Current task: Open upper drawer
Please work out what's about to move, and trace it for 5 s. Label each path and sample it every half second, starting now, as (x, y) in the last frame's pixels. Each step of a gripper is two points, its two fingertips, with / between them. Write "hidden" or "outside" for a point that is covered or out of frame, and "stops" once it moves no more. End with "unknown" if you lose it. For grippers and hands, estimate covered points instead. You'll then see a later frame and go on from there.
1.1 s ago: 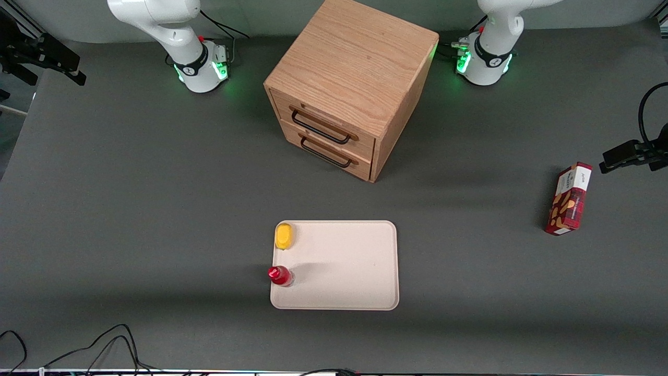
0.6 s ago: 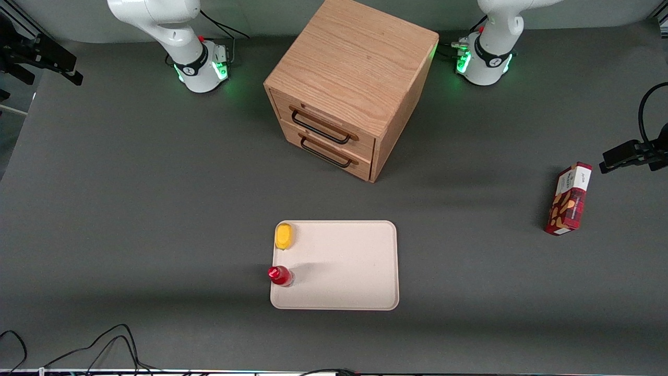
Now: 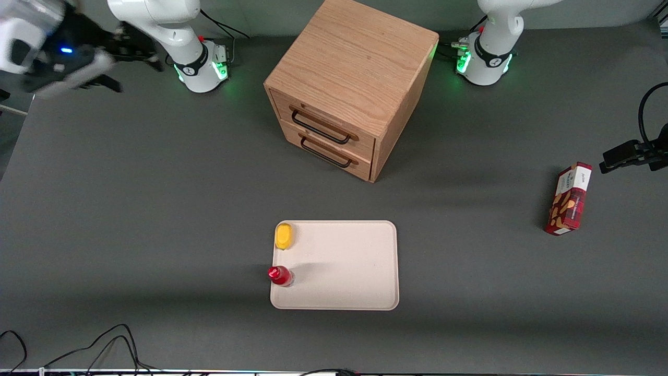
upper wooden drawer with black handle: (344, 92) (344, 92) (344, 92) (344, 92) (344, 92) (341, 98) (331, 113) (321, 130) (312, 146) (303, 160) (301, 163)
gripper: (123, 88)/(161, 68) (231, 123)/(250, 89) (289, 152)/(304, 121) (299, 152)/(313, 123) (305, 152)/(319, 124) (304, 164)/(319, 135) (292, 189)/(308, 161) (280, 205)/(297, 178) (267, 220)/(285, 194) (253, 235)/(273, 209) (244, 240)/(263, 213)

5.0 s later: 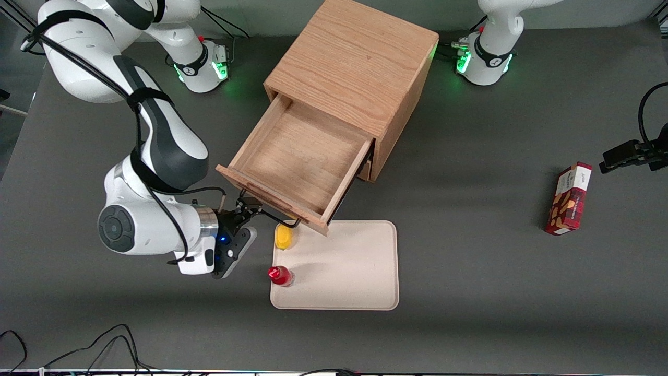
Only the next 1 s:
gripper: (244, 240)/(264, 213) (188, 217)/(219, 185) (68, 102)/(121, 90)

